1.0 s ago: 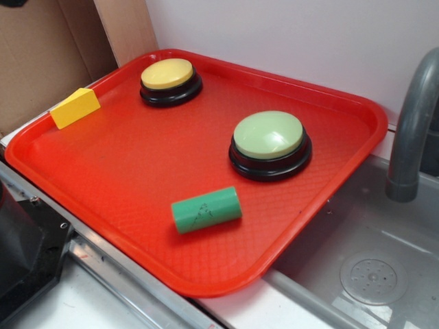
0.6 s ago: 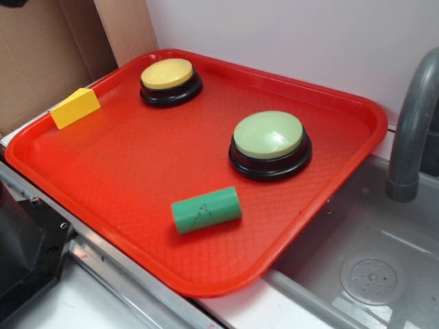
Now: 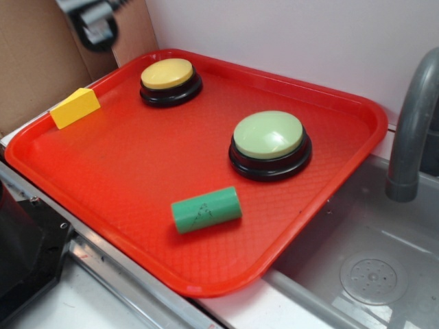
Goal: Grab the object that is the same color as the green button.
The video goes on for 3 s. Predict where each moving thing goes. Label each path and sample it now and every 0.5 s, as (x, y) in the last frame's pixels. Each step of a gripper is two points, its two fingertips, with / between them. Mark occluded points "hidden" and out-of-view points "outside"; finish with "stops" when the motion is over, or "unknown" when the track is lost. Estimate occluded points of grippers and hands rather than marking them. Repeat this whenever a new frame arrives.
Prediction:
green cylinder block: (206, 210) (206, 210) (206, 208) (206, 205) (205, 203) (171, 159) (113, 87)
robot's right gripper: (84, 13)/(104, 38) (156, 78)/(169, 115) (185, 150)/(196, 189) (207, 183)/(216, 226) (216, 202)/(225, 234) (179, 163)/(194, 189) (113, 84)/(134, 100)

